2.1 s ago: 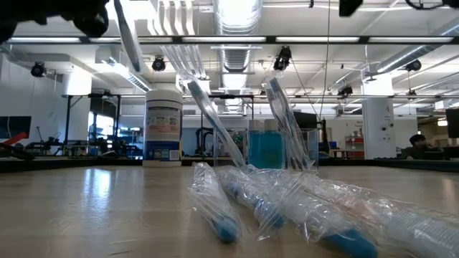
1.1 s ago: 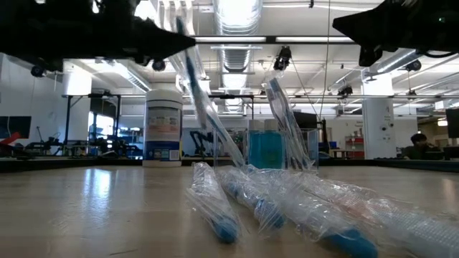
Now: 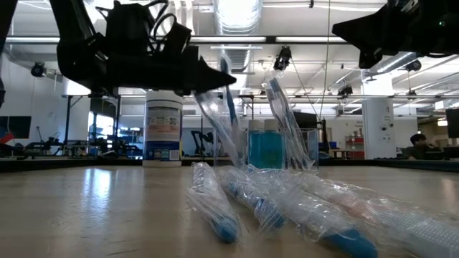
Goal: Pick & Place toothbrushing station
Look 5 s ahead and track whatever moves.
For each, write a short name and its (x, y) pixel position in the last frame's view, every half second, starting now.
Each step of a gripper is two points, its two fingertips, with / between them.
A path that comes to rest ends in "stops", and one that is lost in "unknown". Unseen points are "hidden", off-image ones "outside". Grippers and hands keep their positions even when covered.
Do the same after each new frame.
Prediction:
wrapped blue toothbrush: (231, 109) (229, 114) (228, 119) stops
robot's left gripper: (234, 79)/(234, 79) (231, 78)/(233, 76) (221, 49)/(224, 45) (205, 47)/(205, 47) (208, 65)/(208, 65) (185, 5)/(184, 2) (125, 20)/(125, 20) (108, 38)/(108, 38) (108, 61)/(108, 60) (107, 60)/(106, 59) (95, 61)/(94, 60)
robot's right gripper: (332, 29)/(332, 29) (332, 29)/(332, 29) (332, 29)/(332, 29) (332, 29)/(332, 29) (332, 29)/(332, 29) (332, 29)/(332, 29) (332, 33)/(332, 33) (332, 34)/(332, 34) (320, 49)/(320, 49) (316, 49)/(316, 49) (296, 97)/(297, 98)

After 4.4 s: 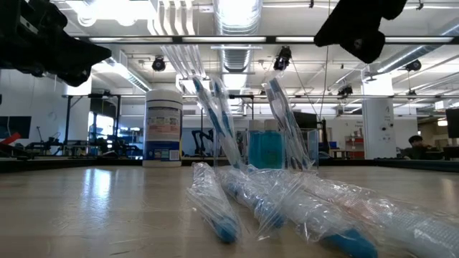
wrapped orange toothbrush: (366, 209) (366, 209) (366, 209) (368, 211) (374, 205) (377, 162) (375, 73) (358, 18) (320, 34) (296, 54) (305, 38)
wrapped blue toothbrush: (305, 211) (305, 211) (305, 211) (304, 211) (299, 213) (295, 215) stops
wrapped blue toothbrush: (214, 202) (214, 202) (214, 202) (214, 202) (204, 203) (194, 203) stops
wrapped blue toothbrush: (252, 198) (252, 198) (252, 198) (252, 198) (243, 198) (232, 199) stops
robot's left gripper: (108, 59)/(107, 58) (96, 61)/(95, 61) (94, 61)/(93, 61) (91, 63)/(89, 62) (90, 63)/(89, 63) (90, 64)/(89, 63) (88, 63)/(87, 63) (88, 63)/(87, 62) (89, 63)/(88, 62) stops
robot's right gripper: (315, 43)/(315, 43) (302, 82)/(302, 82) (304, 151)/(324, 159) (297, 173)/(333, 184) (330, 212)/(345, 212) (345, 176)/(345, 176) (318, 90)/(318, 90) outside outside (292, 35)/(292, 36) (307, 13)/(307, 14)

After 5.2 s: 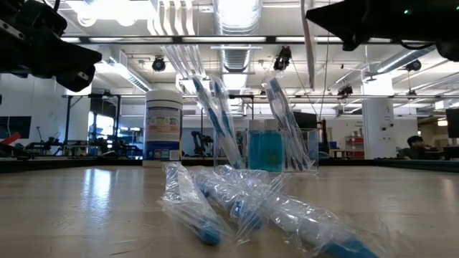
wrapped orange toothbrush: (308, 32) (300, 67) (294, 98) (292, 113) (293, 123) stops
robot's left gripper: (97, 64)/(96, 63) (99, 61)/(99, 60) (99, 61)/(99, 60) (99, 63)/(99, 62) (99, 64)/(98, 63) (99, 64)/(98, 63) (99, 64)/(98, 64) (99, 64)/(98, 64) (101, 45)/(100, 45) stops
robot's right gripper: (307, 14)/(307, 15) (297, 47)/(297, 47) (288, 78)/(288, 78) (288, 98)/(288, 98) (289, 115)/(289, 115) (291, 91)/(293, 92) (320, 36)/(321, 41) (342, 46)/(340, 48) (345, 11)/(345, 11) (344, 14)/(344, 14) (326, 43)/(326, 43)

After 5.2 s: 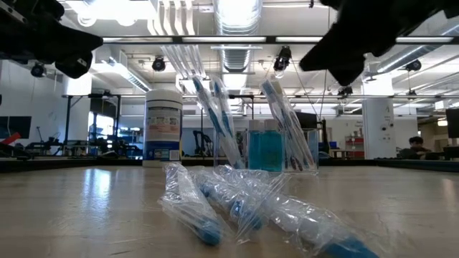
wrapped blue toothbrush: (294, 215) (294, 215) (300, 214) (306, 212) (311, 211) (314, 209) (316, 207) (318, 191) (320, 154) (322, 117) (306, 38)
robot's left gripper: (100, 48)/(99, 47) (98, 54)/(97, 54) (91, 53)/(90, 53) (91, 54)/(90, 54) (89, 53)/(88, 53) (89, 54)/(88, 53) (89, 54)/(88, 54) (89, 54)/(87, 53) (89, 54)/(87, 53) (90, 49)/(89, 48) (93, 54)/(92, 53)
robot's right gripper: (302, 66)/(302, 66) (268, 111)/(272, 116) (228, 143)/(245, 152) (229, 154)/(248, 162) (253, 179)/(266, 181) (278, 167)/(284, 168) (268, 146)/(280, 151) (269, 185)/(288, 188) (294, 192)/(296, 191) (298, 139)/(298, 139) (280, 14)/(279, 15)

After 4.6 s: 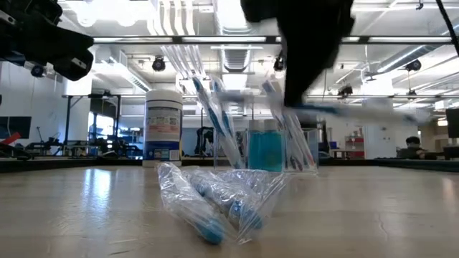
wrapped blue toothbrush: (323, 110) (301, 20) (284, 18) (268, 16) (261, 17) (262, 17) (262, 18) (263, 19) (263, 19) (255, 21) (220, 24)
robot's left gripper: (90, 48)/(89, 48) (94, 60)/(93, 59) (104, 51)/(103, 50) (129, 33)/(125, 28) (168, 21)/(161, 9) (190, 25)/(185, 15) outside outside outside outside outside
robot's right gripper: (289, 107)/(289, 107) (279, 4)/(278, 5) outside outside outside outside outside outside outside outside outside

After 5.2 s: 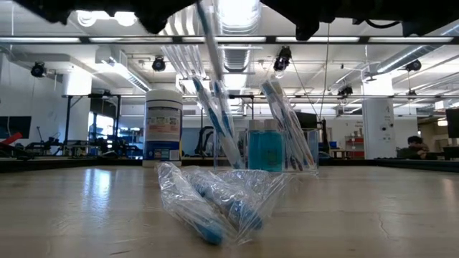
wrapped blue toothbrush: (206, 25) (187, 67) (209, 77) (226, 99) (231, 117) (231, 118) (222, 120) stops
robot's left gripper: outside (176, 35)/(176, 34) (207, 53)/(208, 53) (226, 77)/(226, 77) (230, 100)/(230, 100) (229, 107)/(230, 106) (220, 101)/(224, 99) (194, 84)/(196, 80) (145, 60)/(138, 53) (110, 59)/(109, 59) (89, 34)/(88, 34)
robot's right gripper: outside (276, 15)/(273, 22) (277, 24)/(277, 24) (278, 24)/(278, 24) (278, 24)/(278, 24) (278, 24)/(278, 24) (278, 25)/(278, 25) (278, 26)/(278, 26) (280, 38)/(280, 38) (274, 56)/(274, 56) (264, 6)/(264, 6)

